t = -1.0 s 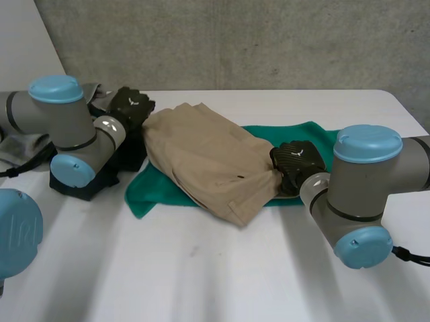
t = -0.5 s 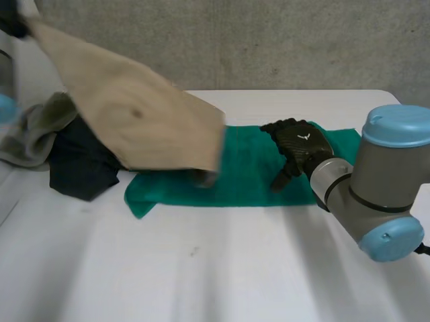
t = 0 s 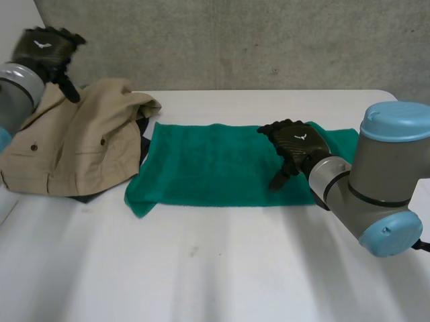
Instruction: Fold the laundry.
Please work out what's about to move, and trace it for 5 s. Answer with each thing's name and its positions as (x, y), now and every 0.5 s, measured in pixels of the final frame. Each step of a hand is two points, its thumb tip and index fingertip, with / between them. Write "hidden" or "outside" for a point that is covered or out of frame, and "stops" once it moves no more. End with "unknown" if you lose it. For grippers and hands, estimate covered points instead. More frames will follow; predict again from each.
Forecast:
green towel: (247, 166) (247, 166) (248, 165) (256, 164) (261, 176) (260, 206) (259, 225) (259, 225) (256, 198) (249, 131) (242, 64)
left black-gloved robot hand: (76, 100)/(85, 42) (140, 207)/(155, 182) (143, 192)/(152, 182) (145, 155)/(152, 147) (145, 138)/(153, 123) (141, 159)/(154, 130) (131, 183)/(150, 147) (125, 197)/(144, 169) (126, 165)/(140, 145) (110, 92)/(121, 79) (93, 20)/(101, 13)
right black-gloved robot hand: (273, 188)/(258, 131) (297, 192)/(279, 140) (306, 195)/(291, 141) (343, 194)/(330, 159) (367, 188)/(354, 161) (362, 175)/(346, 136) (369, 185)/(351, 146) (378, 205)/(358, 178) (369, 195)/(347, 169) outside outside

